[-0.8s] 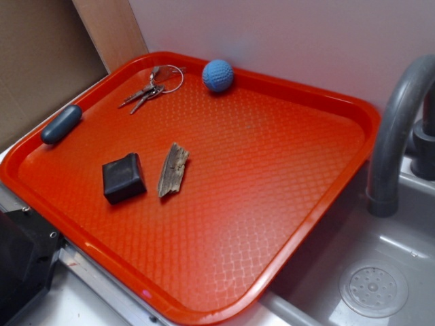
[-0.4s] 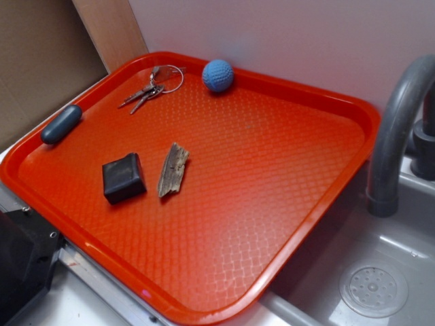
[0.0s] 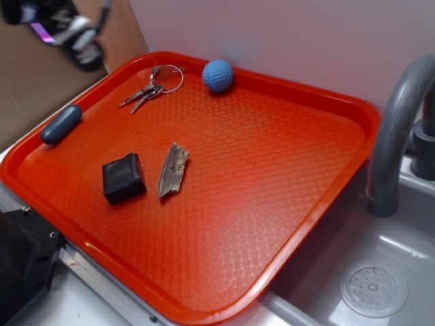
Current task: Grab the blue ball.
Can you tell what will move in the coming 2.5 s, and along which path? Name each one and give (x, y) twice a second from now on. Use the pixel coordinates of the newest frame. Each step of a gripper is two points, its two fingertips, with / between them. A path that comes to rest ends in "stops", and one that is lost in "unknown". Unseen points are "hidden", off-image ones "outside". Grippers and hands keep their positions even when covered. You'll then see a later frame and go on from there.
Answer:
robot's right gripper: (71, 44)/(100, 60) (148, 62)/(177, 79) (163, 63)/(193, 81) (190, 64)/(220, 77) (210, 76)/(235, 87) (219, 81)/(238, 89)

